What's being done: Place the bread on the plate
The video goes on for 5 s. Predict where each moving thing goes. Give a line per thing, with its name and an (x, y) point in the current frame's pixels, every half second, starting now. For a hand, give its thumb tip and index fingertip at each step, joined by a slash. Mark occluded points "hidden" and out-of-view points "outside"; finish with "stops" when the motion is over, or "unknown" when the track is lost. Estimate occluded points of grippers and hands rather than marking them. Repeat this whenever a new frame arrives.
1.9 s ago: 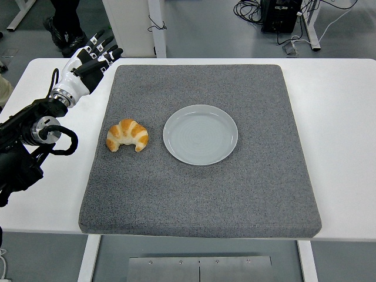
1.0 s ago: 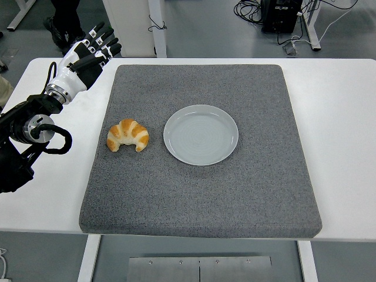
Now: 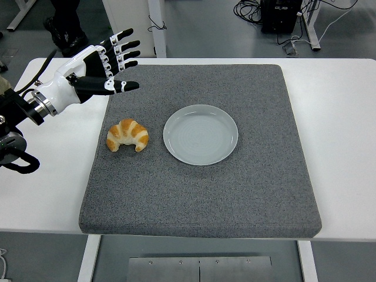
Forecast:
golden croissant: (128, 134) (128, 134) (128, 134) (128, 134) (128, 134) (128, 133) (128, 131) (130, 126) (125, 94) (136, 45) (181, 64)
black and white robot hand: (139, 86)/(133, 31) (134, 132)/(137, 74) (128, 148)/(135, 93) (127, 150)/(133, 98) (131, 149)/(136, 99) (134, 146)/(137, 100) (133, 142)/(138, 110) (135, 136)/(142, 115) (130, 103)/(139, 82) (140, 57)/(154, 34) (183, 76)/(201, 57)

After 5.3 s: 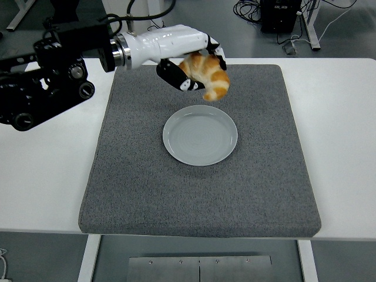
golden croissant: (204, 74) (213, 109) (209, 124) (206, 132) (204, 134) stops
black and white robot hand: (204, 86)/(226, 69) (212, 117)/(232, 105) (210, 132)/(227, 120) (206, 140)/(223, 128) (204, 142)/(220, 131) (201, 144)/(225, 121) (195, 130)/(230, 84) (195, 88)/(219, 27) (181, 52)/(179, 6) (161, 29)/(138, 0) (143, 28)/(117, 2)

